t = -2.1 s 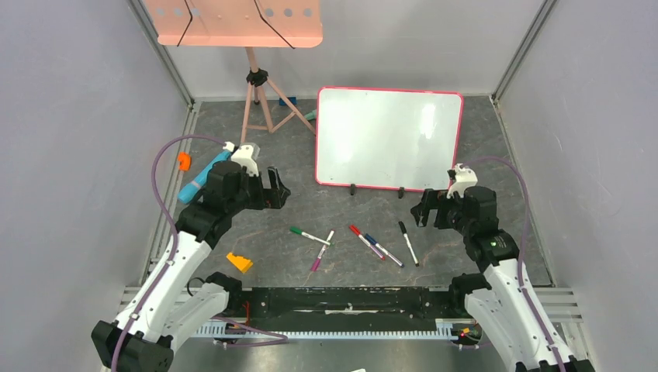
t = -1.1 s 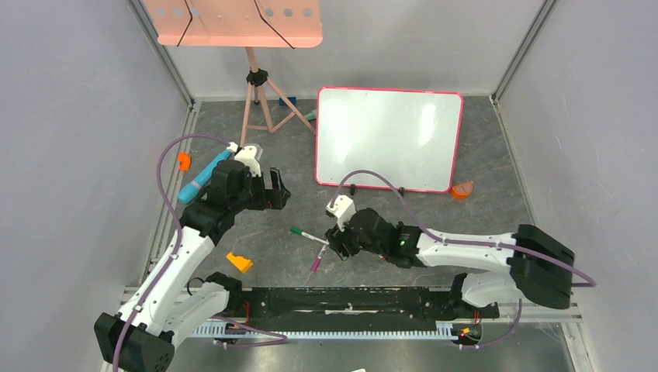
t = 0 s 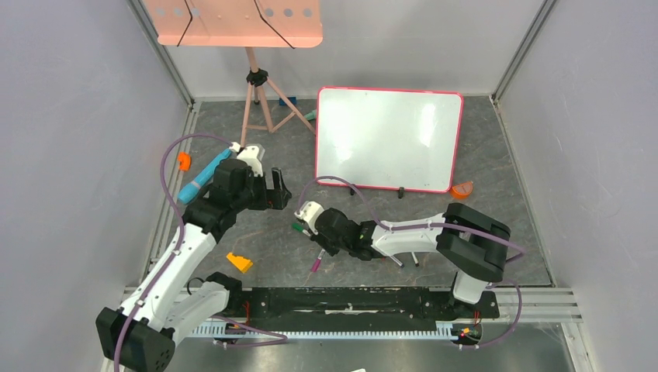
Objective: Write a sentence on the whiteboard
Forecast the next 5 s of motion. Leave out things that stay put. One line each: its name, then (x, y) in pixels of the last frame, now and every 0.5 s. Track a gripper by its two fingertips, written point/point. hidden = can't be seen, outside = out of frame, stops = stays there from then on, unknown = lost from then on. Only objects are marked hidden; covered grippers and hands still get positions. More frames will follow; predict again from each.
green marker with white barrel: (313, 235) (313, 225) (314, 223) (314, 222) (318, 217) (318, 207) (318, 208) (320, 210) (335, 206) (351, 202) (371, 209)
green marker cap: (297, 227) (296, 214) (296, 210) (297, 209) (299, 207) (298, 199) (298, 201) (296, 203) (278, 203) (265, 218) hidden
robot's left gripper: (263, 194)/(290, 195) (279, 214)/(300, 206) (295, 212)/(304, 202) (298, 207)/(299, 205) (301, 204)/(301, 202) (301, 196)/(301, 194) (300, 195)/(300, 193) (299, 200)/(299, 198) (276, 201)/(277, 199) (266, 220)/(267, 218) (263, 231)/(274, 218)
robot's right gripper: (321, 240)/(321, 240) (318, 228)/(318, 228) (319, 227)/(319, 227) (319, 228)/(320, 228) (327, 216)/(342, 208) (311, 213)/(316, 210) (312, 210)/(313, 210) (317, 214)/(318, 214) (338, 212)/(338, 212) (353, 207)/(354, 206) (372, 214)/(373, 214)

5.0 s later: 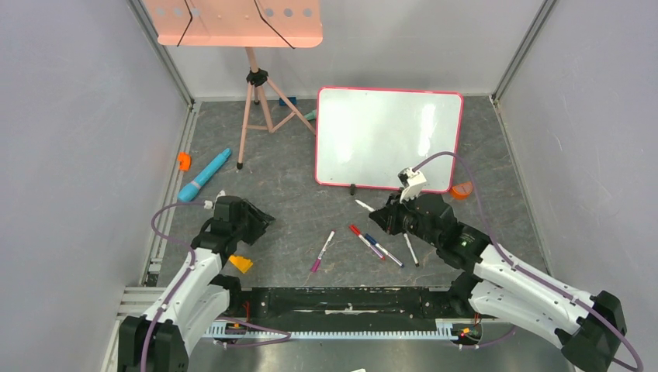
green marker with white barrel: (371, 210) (368, 205) (381, 206) (460, 164) (468, 150) (473, 136) (473, 134) (469, 141) (465, 153) (462, 162) (458, 168)
red-framed whiteboard: (389, 139) (389, 139) (389, 139) (389, 139) (389, 139) (389, 139) (388, 139) (384, 141) (379, 146) (375, 157) (370, 164)
robot's left gripper: (264, 230)/(273, 219) (279, 217)/(296, 205) (291, 192)/(308, 187) (298, 173)/(315, 172) (311, 158)/(324, 159) (324, 152)/(332, 155) (331, 155)/(333, 157) (333, 158)/(333, 158) (327, 169)/(328, 169) (323, 181)/(323, 182) (319, 185)/(323, 187)
robot's right gripper: (371, 213)/(372, 213) (367, 207)/(368, 206) (381, 210)/(382, 209) (448, 164)/(449, 164) (489, 145)/(491, 146) (468, 132)/(469, 133) (450, 137)/(450, 138) (448, 143)/(448, 144) (444, 149)/(445, 150) (443, 161)/(443, 162) (434, 168)/(435, 169)

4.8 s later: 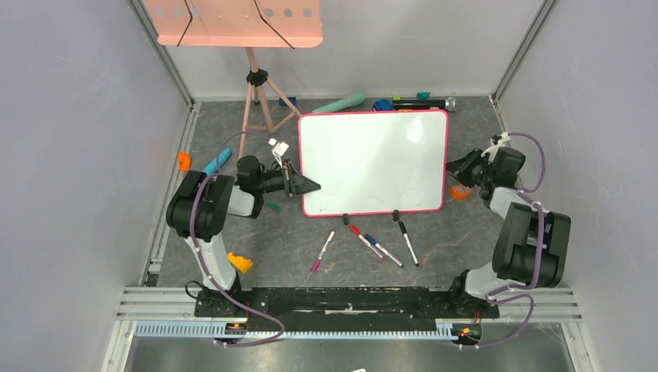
green marker with white barrel: (461, 168) (454, 171) (456, 171) (471, 168) (461, 160) (461, 157) (462, 155) (459, 147) (455, 144) stops
robot's left gripper: (320, 185)/(321, 186) (317, 185)/(324, 188) (314, 180)/(325, 188) (301, 182)/(314, 189) (288, 180)/(306, 189) (294, 182)/(310, 192) (295, 173)/(311, 182) (297, 170)/(306, 180) (306, 163)/(308, 168) (308, 166)/(309, 170) (311, 160)/(311, 165)
robot's right gripper: (442, 166)/(442, 167) (432, 168)/(433, 169) (450, 170)/(451, 171) (466, 163)/(467, 164) (456, 163)/(457, 164) (457, 158)/(458, 159) (458, 160)/(459, 161) (455, 151)/(456, 151) (452, 149)/(453, 149) stops

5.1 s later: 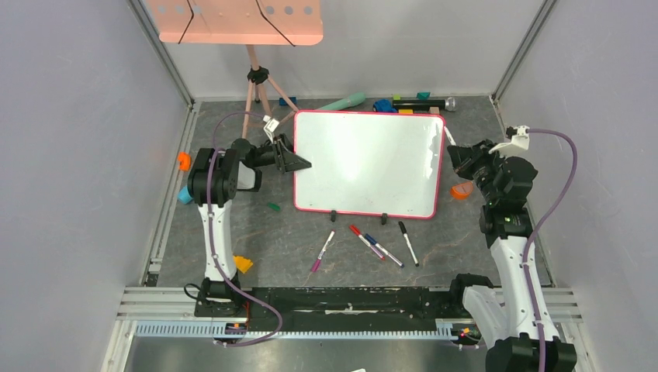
green marker with white barrel: (453, 142) (453, 140) (453, 139) (454, 133) (454, 132) (454, 131) (454, 130) (454, 130) (456, 131) (465, 132) (457, 133)
robot's left gripper: (312, 159)/(312, 164) (314, 161)/(314, 165) (313, 167)/(313, 170) (312, 168)/(312, 174) (311, 172)/(312, 176) (310, 182)/(310, 183) (309, 188)/(309, 188) (311, 178)/(311, 179) stops
robot's right gripper: (450, 147)/(452, 147) (450, 143)/(451, 144) (448, 144)/(450, 144) (452, 136)/(454, 136) (452, 136)/(454, 136) (452, 135)/(453, 135) (452, 135)/(453, 135) (452, 135)/(453, 135) (454, 135)/(455, 135) (464, 129)/(466, 129) (445, 139)/(446, 139)

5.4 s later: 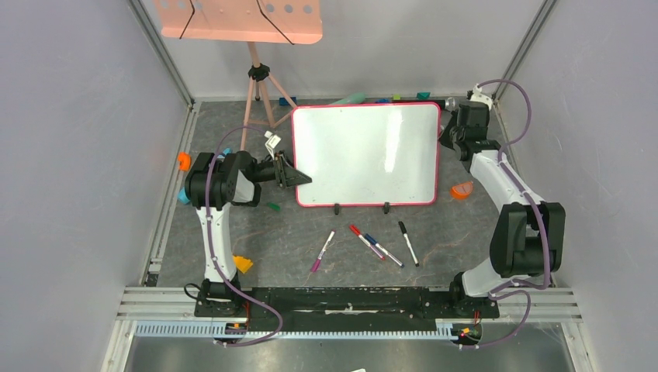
green marker with white barrel: (449, 135) (448, 135) (450, 139) (426, 151) (389, 169) (371, 179) (367, 172) (360, 158) (350, 137) (336, 128) (322, 124)
robot's right gripper: (442, 134)/(443, 135) (438, 133)/(440, 134) (444, 140)/(446, 141) (426, 147)/(427, 147) (392, 172)/(393, 171) (368, 184)/(369, 183) (368, 175)/(369, 174) (368, 170)/(369, 169) (351, 138)/(353, 137) (338, 123)/(340, 122) (321, 123)/(323, 122)

